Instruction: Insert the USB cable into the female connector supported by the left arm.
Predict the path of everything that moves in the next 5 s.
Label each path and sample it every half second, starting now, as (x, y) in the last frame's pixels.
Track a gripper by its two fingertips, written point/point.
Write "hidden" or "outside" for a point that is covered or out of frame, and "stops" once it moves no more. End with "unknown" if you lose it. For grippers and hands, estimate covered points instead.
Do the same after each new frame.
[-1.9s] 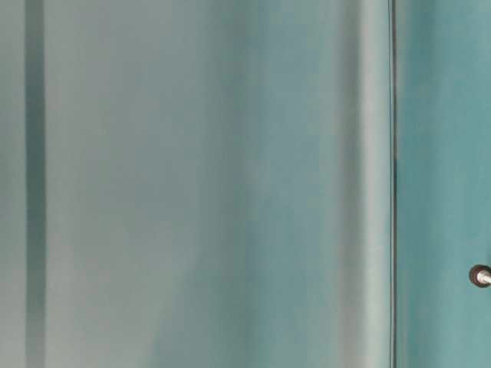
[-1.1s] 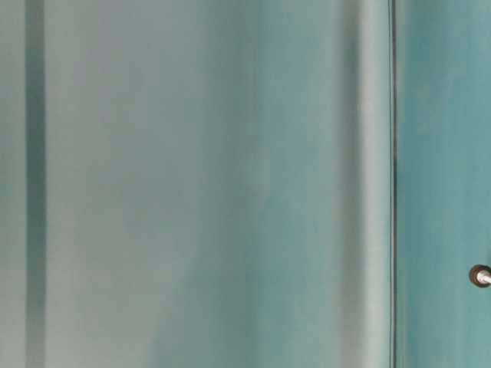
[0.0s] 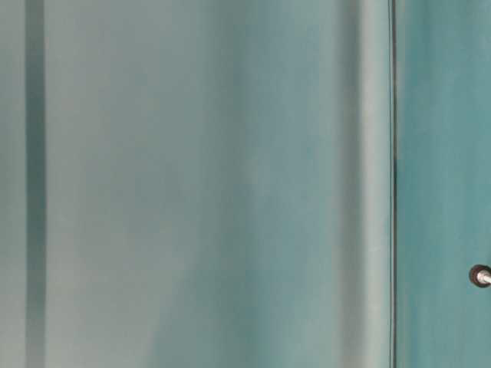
left gripper: outside outside (390, 366)/(387, 364) (389, 363)/(385, 360) (389, 361)/(384, 358) (390, 362)/(385, 360) (393, 365)/(389, 364) outside (440, 366)/(439, 366) (446, 357)/(442, 354) (454, 353)/(448, 349)

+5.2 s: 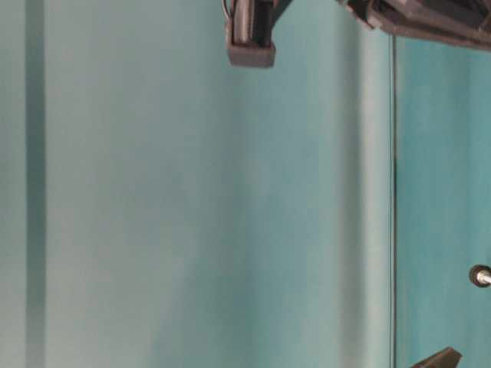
left gripper: (457, 353)/(451, 349) (477, 350)/(472, 347) (489, 345)/(488, 341) outside outside outside outside outside outside outside outside

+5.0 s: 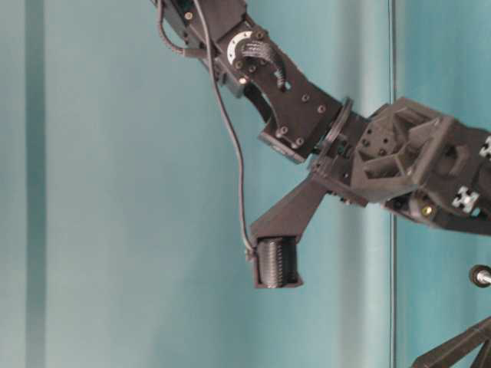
black round knob with silver stem: (481, 276) (481, 276) (481, 276) (481, 276) (481, 278) (480, 280) (480, 281) (481, 281) (481, 276) (481, 266) (483, 246)

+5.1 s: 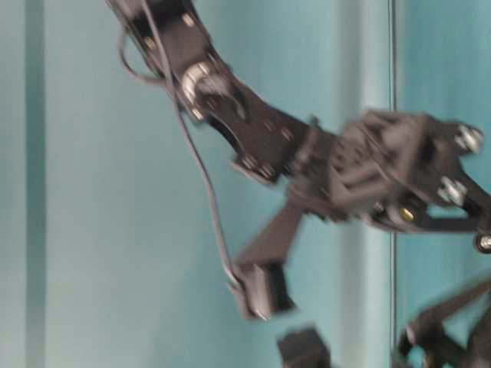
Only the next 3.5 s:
right gripper: outside outside (418, 151)/(426, 143) (318, 66)/(329, 52) (319, 5)/(327, 2) outside outside outside

